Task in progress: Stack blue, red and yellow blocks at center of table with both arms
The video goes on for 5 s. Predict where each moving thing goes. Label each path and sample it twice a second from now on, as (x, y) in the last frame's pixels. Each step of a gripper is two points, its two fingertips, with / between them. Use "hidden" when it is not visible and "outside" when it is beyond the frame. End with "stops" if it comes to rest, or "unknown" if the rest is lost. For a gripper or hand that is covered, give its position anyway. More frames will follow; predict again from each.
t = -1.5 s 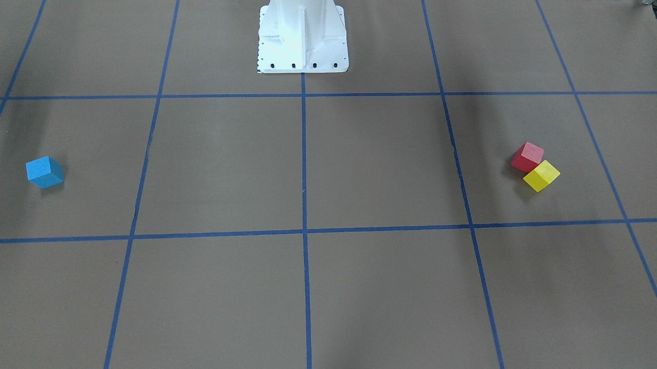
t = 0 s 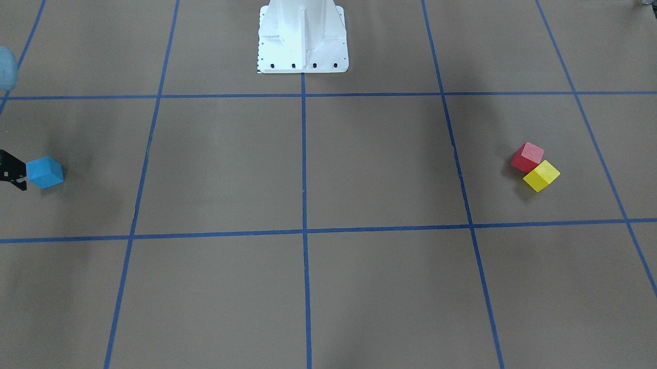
blue block: (44, 172) (44, 172) (44, 172) (45, 172) (58, 174) (72, 175) (176, 180) (269, 184) (285, 184) (302, 184) (309, 183)
robot's left gripper: outside outside outside outside outside outside outside stops
robot's right gripper: (22, 188)/outside (50, 175)/(8, 191) (58, 175)/(19, 189) (61, 173)/(23, 187) (57, 172)/(35, 179) (80, 172)/(54, 179) (206, 190)/(180, 193) (287, 181)/(265, 181) (308, 182)/(287, 182) (315, 182)/(294, 182) (330, 182)/(293, 181)

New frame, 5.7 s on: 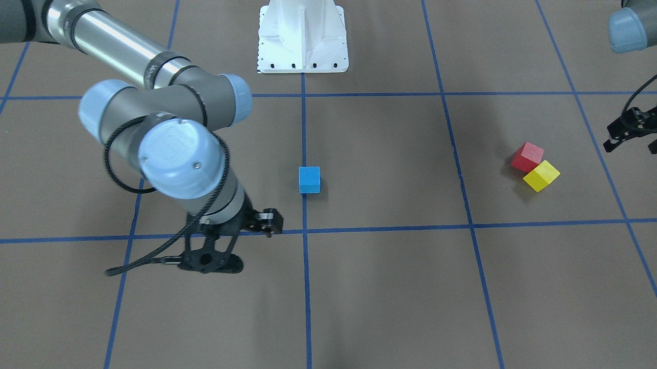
red block: (527, 157) (527, 157) (527, 157) (527, 157) (527, 157) (527, 157) (524, 154) (521, 150) (519, 146) (461, 146) (396, 146)
robot's left gripper: (650, 150)/(608, 148) (583, 144)/(549, 150) (576, 134)/(546, 144) (561, 134)/(537, 148) (546, 142)/(522, 157) (542, 151)/(519, 166) (542, 153)/(519, 168) (537, 154)/(519, 167) (529, 147)/(514, 156) (497, 136)/(478, 141) (408, 129)/(385, 129)
robot's right gripper: (269, 231)/(224, 229) (151, 253)/(100, 259) (138, 247)/(88, 254) (140, 246)/(91, 253) (142, 246)/(93, 252) (144, 245)/(95, 251) (144, 245)/(95, 251) (144, 245)/(96, 251) (146, 244)/(97, 250) (141, 244)/(92, 250) (79, 254)/(29, 261)

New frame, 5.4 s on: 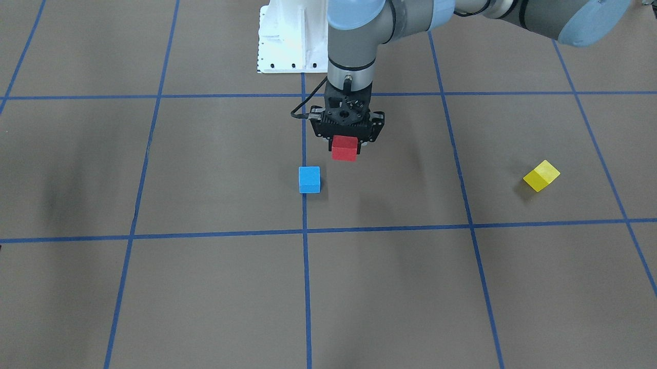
red block: (345, 147) (320, 167) (312, 172) stops
robot's left gripper: (357, 151)/(333, 149) (330, 172)/(308, 170) (318, 177)/(296, 178) (321, 180)/(299, 181) (323, 179)/(301, 180) (322, 178)/(300, 178) (327, 176)/(296, 177) (332, 168)/(293, 168) (444, 157)/(402, 154) (561, 157)/(519, 153) (578, 160)/(542, 166)

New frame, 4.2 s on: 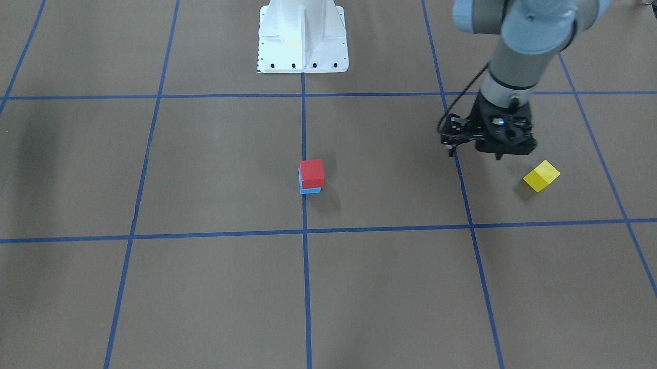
yellow block: (541, 175) (541, 175) (541, 175) (541, 175) (541, 175) (541, 175) (531, 174) (515, 171) (476, 168) (406, 165) (337, 162)
robot's left gripper: (498, 157)/(455, 154) (576, 157)/(535, 155) (576, 166)/(543, 176) (570, 173)/(540, 185) (559, 172)/(529, 183) (557, 171)/(527, 183) (551, 175)/(531, 182) (541, 168)/(523, 174) (471, 165)/(450, 169) (377, 154)/(355, 158) (334, 158)/(311, 161)

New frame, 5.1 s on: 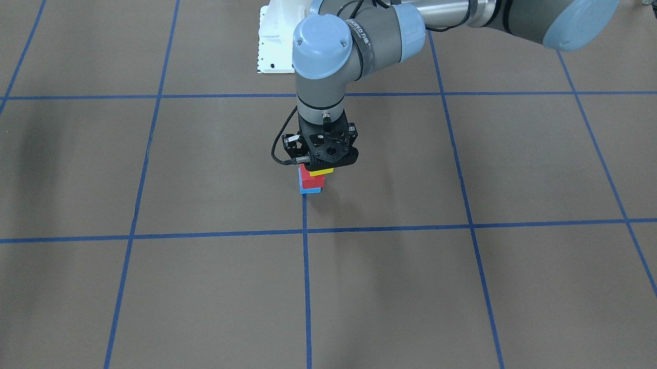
robot's left gripper: (331, 160)/(309, 163) (327, 167)/(305, 170) (324, 165)/(302, 168) (322, 162)/(300, 165) (331, 158)/(293, 164) (335, 154)/(296, 159) (425, 139)/(385, 139) (598, 152)/(550, 147) outside outside outside

